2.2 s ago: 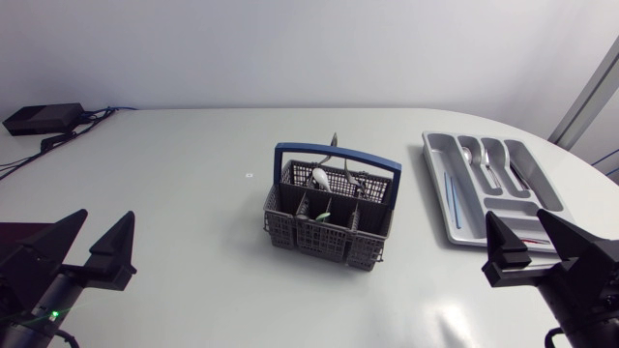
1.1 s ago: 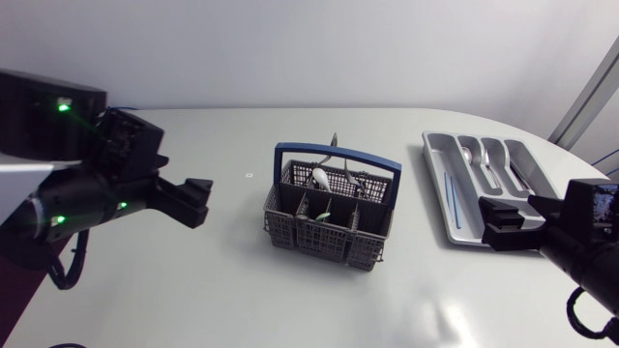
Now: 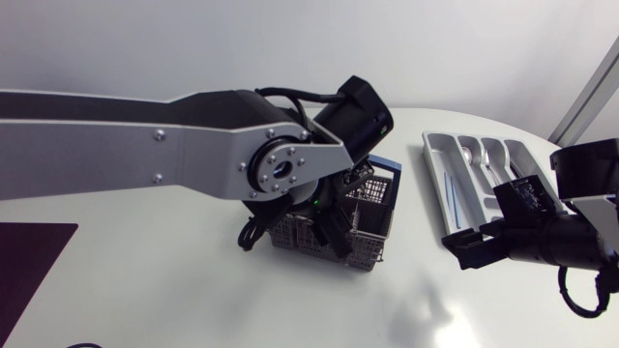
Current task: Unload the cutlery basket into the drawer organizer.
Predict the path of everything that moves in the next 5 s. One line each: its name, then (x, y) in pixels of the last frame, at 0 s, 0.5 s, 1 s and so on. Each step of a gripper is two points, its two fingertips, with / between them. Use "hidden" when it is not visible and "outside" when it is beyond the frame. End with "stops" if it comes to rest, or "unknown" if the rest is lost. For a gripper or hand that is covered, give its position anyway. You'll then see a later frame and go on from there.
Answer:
green plastic spoon: hidden hidden hidden hidden (368, 197) (368, 191) (368, 193) (368, 196) (427, 209) (506, 223) (523, 228)
robot's left gripper: (314, 189)/(332, 219) (312, 196)/(326, 222) (316, 204)/(320, 211) (325, 167)/(326, 168) (351, 154)/(352, 155) (354, 169)/(355, 169) (353, 171)/(354, 171) (340, 154)/(363, 161) (294, 84)/(334, 99) (271, 140)/(298, 171) (275, 178)/(285, 227)
robot's right gripper: (439, 244)/(480, 232) (439, 244)/(480, 232) (439, 244)/(480, 232) (435, 240)/(475, 220) (401, 217)/(441, 182) (353, 213)/(383, 182) (356, 201)/(361, 195) (359, 202)/(361, 199) (413, 212)/(415, 209) (489, 226)/(490, 224) (526, 233)/(526, 231)

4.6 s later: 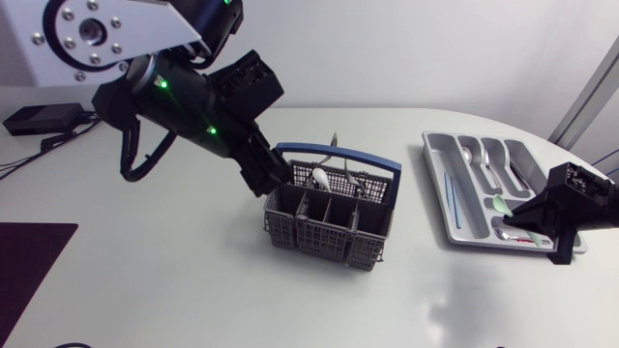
green plastic spoon: (516, 220) (525, 230) (530, 236) (530, 237) (530, 237) (530, 237) hidden hidden hidden hidden hidden
small metal spoon: (324, 217) (324, 217) (324, 217) (324, 217) (324, 217) (324, 217) (316, 208) (312, 195) (326, 172) (338, 178) (350, 183)
robot's left gripper: (268, 147)/(292, 181) (280, 181)/(287, 232) (298, 191)/(294, 241) (302, 203)/(300, 235) (296, 202)/(296, 221) (301, 201)/(301, 217) (304, 205)/(304, 209) (307, 179)/(307, 181) (317, 149)/(318, 150) (341, 175)/(342, 176) (343, 170)/(344, 171)
robot's right gripper: (501, 224)/(501, 222) (529, 237)/(529, 235) (536, 242)/(537, 220) (516, 234)/(527, 198) (485, 249)/(499, 208) (474, 255)/(488, 213) (469, 256)/(482, 213) (455, 259)/(468, 215) (420, 237)/(443, 192) (359, 215)/(385, 178) (349, 191)/(357, 182)

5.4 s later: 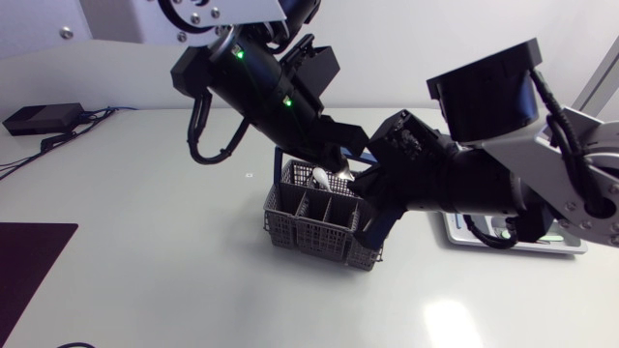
gray cutlery basket with blue handle: (332, 212) (332, 212) (332, 212) (332, 212) (332, 212) (332, 212) (331, 212) (329, 213) (327, 214) (318, 219) (308, 224)
small metal spoon: (360, 188) (381, 197) (446, 206) (512, 215) (534, 228) (531, 234) stops
metal fork: hidden (358, 191) (358, 191) (358, 191) (358, 191) (358, 191) (357, 193) (355, 196) (353, 199) (337, 214) (322, 230)
white plastic spoon: (328, 190) (328, 190) (328, 190) (328, 190) (328, 190) (328, 190) (328, 191) (329, 192) (330, 192) (328, 200) (327, 208)
large metal spoon: (320, 168) (320, 168) (320, 168) (320, 168) (320, 168) (320, 168) (321, 168) (324, 169) (326, 169) (330, 179) (335, 188)
robot's left gripper: (338, 168)/(341, 169) (296, 109)/(340, 115) (257, 121)/(300, 134) (241, 152)/(280, 173) (232, 173)/(270, 196) (232, 194)/(266, 220) (242, 219)/(262, 239) (262, 236)/(268, 244) (266, 217)/(271, 222) (266, 182)/(271, 185) (237, 148)/(252, 160)
robot's right gripper: (348, 189)/(349, 188) (370, 202)/(370, 202) (466, 207)/(466, 207) (512, 217)/(512, 217) (519, 231)/(519, 231) (533, 227)/(539, 207) (438, 193)/(448, 177) (391, 173)/(392, 172) (381, 197)/(381, 196) (358, 245)/(358, 245) (364, 240)/(371, 225)

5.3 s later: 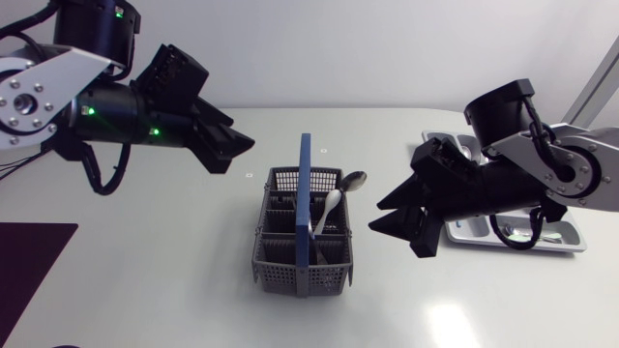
gray cutlery basket with blue handle: (303, 227) (303, 227) (303, 227) (302, 227) (309, 228) (328, 229) (332, 234) (330, 240) stops
metal fork: (312, 239) (312, 239) (312, 239) (311, 239) (317, 237) (337, 231) (344, 232) (354, 230) (417, 165) (459, 148) (493, 147)
white plastic spoon: (326, 213) (326, 213) (326, 213) hidden hidden (345, 207) (346, 213) (347, 222) stops
large metal spoon: (338, 194) hidden hidden hidden (322, 197) (328, 196) (330, 201) (331, 206) stops
robot's left gripper: (233, 122)/(255, 145) (246, 171)/(267, 202) (240, 185)/(262, 216) (239, 187)/(260, 218) (239, 187)/(260, 218) (241, 187)/(263, 219) (256, 197)/(277, 231) (259, 198)/(281, 233) (260, 197)/(282, 232) (255, 192)/(278, 228) (252, 189)/(277, 224)
robot's right gripper: (368, 230)/(378, 209) (326, 226)/(337, 208) (304, 229)/(316, 212) (297, 227)/(301, 222) (304, 217)/(304, 217) (335, 203)/(335, 203) (332, 216)/(332, 216) (351, 204)/(351, 204) (406, 133)/(406, 133) (505, 121)/(505, 121) (524, 127)/(524, 127)

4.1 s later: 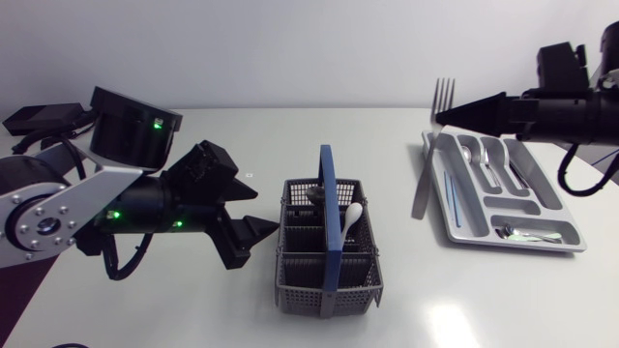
gray cutlery basket with blue handle: (329, 243) (329, 243) (329, 243) (329, 243) (329, 243) (329, 243) (329, 243) (329, 243) (322, 241) (308, 237) (301, 236)
metal fork: (432, 149) (466, 148) (500, 147) (515, 151) (505, 157) (495, 164) (492, 167) (492, 168) (492, 168) (492, 168) hidden
white plastic spoon: (348, 225) (348, 225) (348, 225) (348, 225) (348, 225) (348, 225) (348, 225) (348, 225) (345, 226) (329, 235) (311, 248)
large metal spoon: (331, 208) (331, 208) (331, 208) (331, 208) (331, 208) (331, 208) (331, 208) (331, 208) (331, 209) (330, 213) (329, 220)
robot's left gripper: (258, 194)/(281, 229) (254, 192)/(278, 228) (254, 190)/(278, 226) (255, 191)/(279, 227) (255, 196)/(279, 233) (248, 202)/(272, 241) (259, 242)/(277, 289) (276, 292)/(281, 313) (287, 298)/(289, 303) (250, 257)/(252, 261) (237, 224)/(240, 228)
robot's right gripper: (434, 118)/(434, 118) (516, 125)/(516, 125) (523, 128)/(523, 128) (518, 135)/(518, 135) (510, 152)/(512, 152) (490, 155)/(503, 155) (422, 160)/(437, 156) (367, 172)/(375, 168) (351, 184)/(352, 183) (365, 208)/(365, 208) (372, 250)/(373, 250)

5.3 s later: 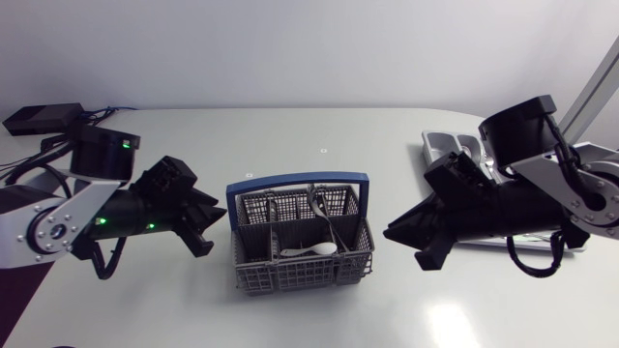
gray cutlery basket with blue handle: (301, 237) (305, 237) (308, 238) (310, 238) (310, 238) (309, 238) (304, 238) (300, 237) (292, 234) stops
white plastic spoon: (310, 250) (314, 250) (318, 249) (320, 248) (320, 248) (319, 250) (313, 252) (309, 250) (302, 248) stops
robot's left gripper: (219, 202)/(229, 213) (226, 204)/(238, 223) (243, 214)/(254, 237) (246, 219)/(257, 243) (248, 220)/(260, 246) (250, 224)/(262, 251) (253, 230)/(264, 258) (255, 234)/(266, 263) (257, 239)/(268, 267) (257, 240)/(268, 268) (258, 241)/(271, 275)
robot's right gripper: (383, 238)/(388, 231) (344, 236)/(355, 233) (330, 258)/(343, 254) (344, 241)/(358, 237) (337, 253)/(351, 249) (332, 254)/(345, 250) (329, 256)/(336, 255) (325, 253)/(330, 252) (318, 248)/(319, 247) (319, 234)/(319, 234) (320, 245)/(329, 241)

